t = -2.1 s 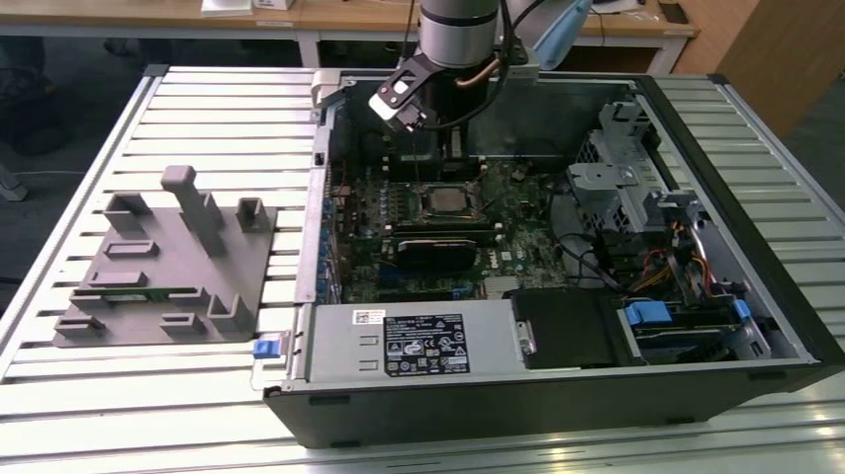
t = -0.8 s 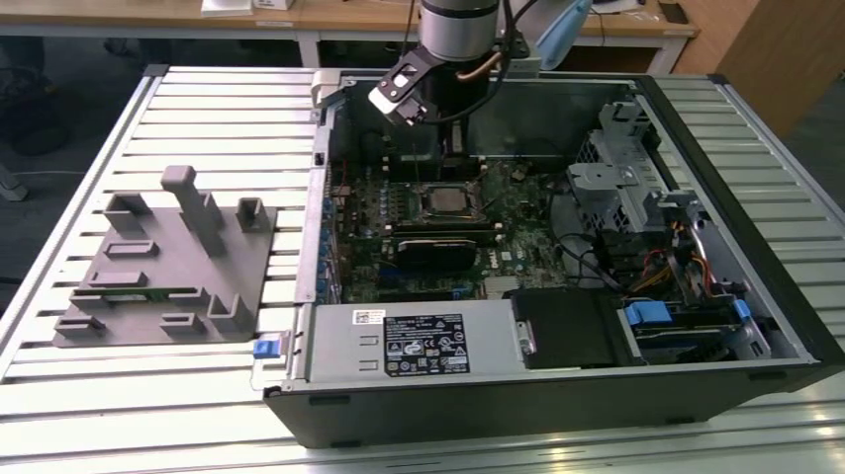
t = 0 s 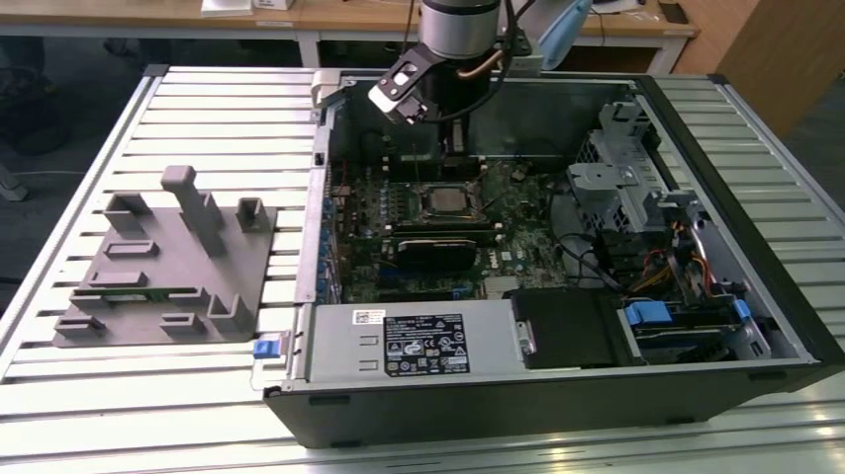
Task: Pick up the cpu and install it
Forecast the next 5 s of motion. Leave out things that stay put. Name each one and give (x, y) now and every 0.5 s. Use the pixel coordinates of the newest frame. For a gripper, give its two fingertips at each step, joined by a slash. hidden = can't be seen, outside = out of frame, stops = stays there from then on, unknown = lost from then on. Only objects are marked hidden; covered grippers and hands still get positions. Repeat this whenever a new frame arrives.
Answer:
gripper: (449, 181)/(449, 181) (449, 184)/(449, 183) (449, 181)/(449, 181) (450, 177)/(450, 177) (452, 177)/(452, 176) (456, 177)/(456, 176) (461, 177)/(460, 176) (464, 177)/(464, 176) (467, 176)/(467, 176) (473, 176)/(472, 176) (481, 176)/(481, 175)

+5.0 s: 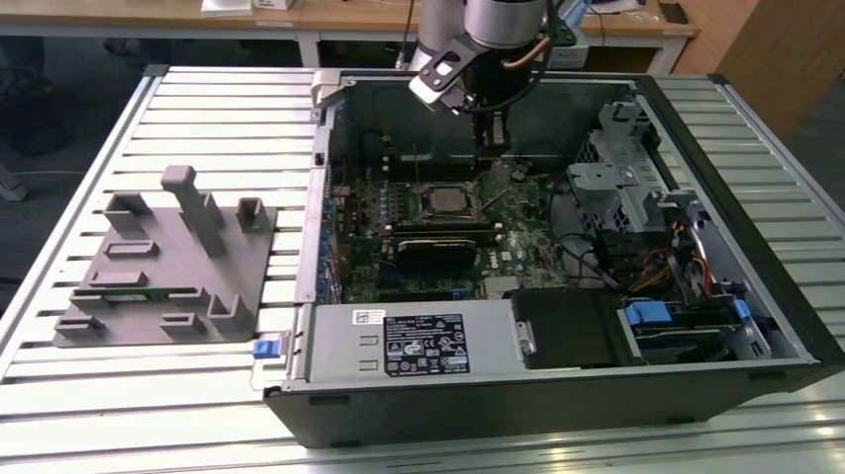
gripper: (481, 176)/(481, 175) (486, 172)/(486, 172) (491, 172)/(491, 172) (497, 172)/(497, 172) (506, 172)/(506, 172) (510, 172)/(510, 172) (513, 173)/(512, 173) (515, 174)/(515, 174) (519, 175)/(519, 175) (518, 179)/(518, 179) (517, 182)/(517, 182)

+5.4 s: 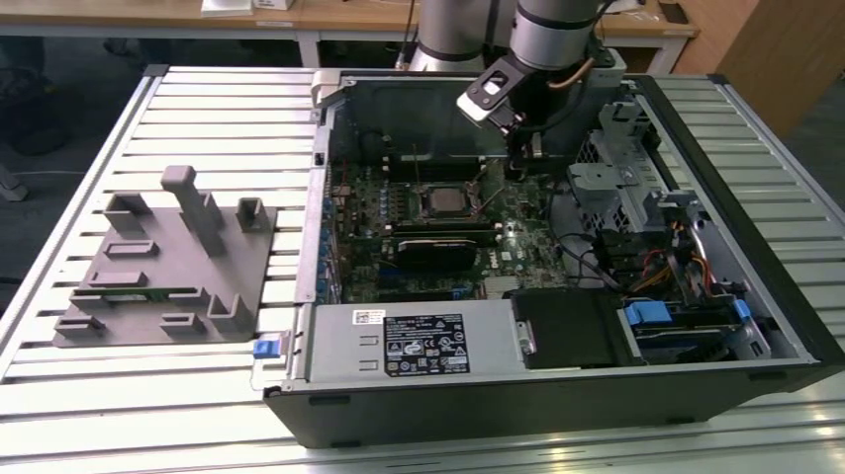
metal CPU socket retention bracket: (491, 195) (489, 192) (487, 189) (483, 187) (481, 185) (479, 184) (477, 184) (475, 183) stops
gripper: (511, 182)/(511, 182) (507, 183)/(507, 182) (505, 183)/(505, 182) (502, 183)/(502, 182) (500, 183)/(500, 182) (498, 183)/(498, 183) (495, 183)/(495, 183) (492, 183)/(492, 183) (490, 183)/(490, 183) stops

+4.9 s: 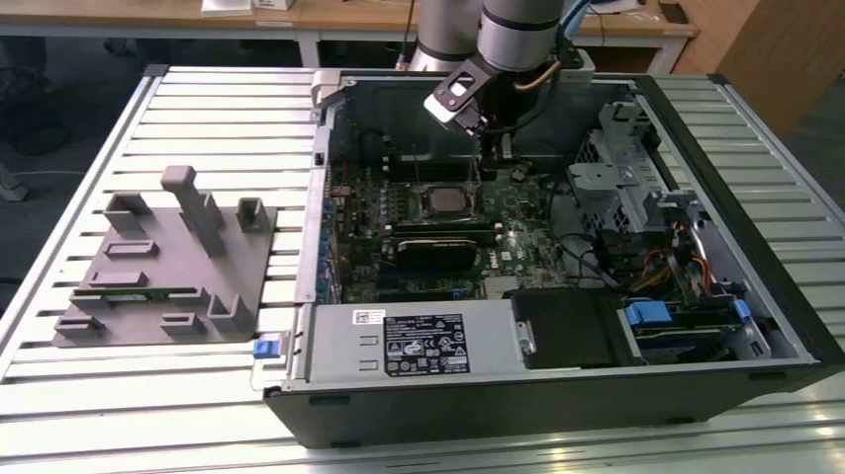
metal CPU socket retention bracket: (471, 182) (457, 193) (449, 200) stops
gripper: (485, 184)/(485, 184) (483, 184)/(483, 184) (479, 185)/(479, 185) (473, 186)/(473, 186) (470, 190)/(470, 190) (462, 193)/(462, 193) (459, 195)/(459, 195) (458, 195)/(458, 195) (455, 196)/(455, 195) stops

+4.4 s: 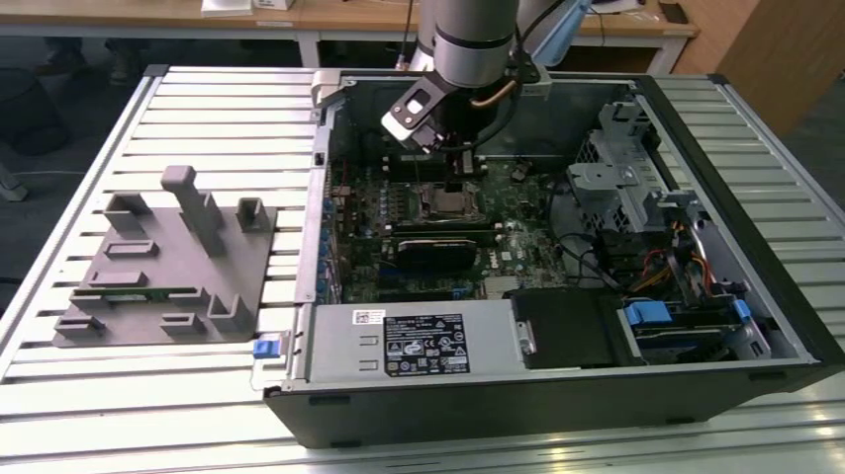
gripper: (452, 196)/(452, 195) (450, 196)/(450, 196) (449, 196)/(449, 196) (448, 197)/(448, 196) (446, 198)/(446, 197) (442, 200)/(442, 200) (437, 202)/(437, 202) stops

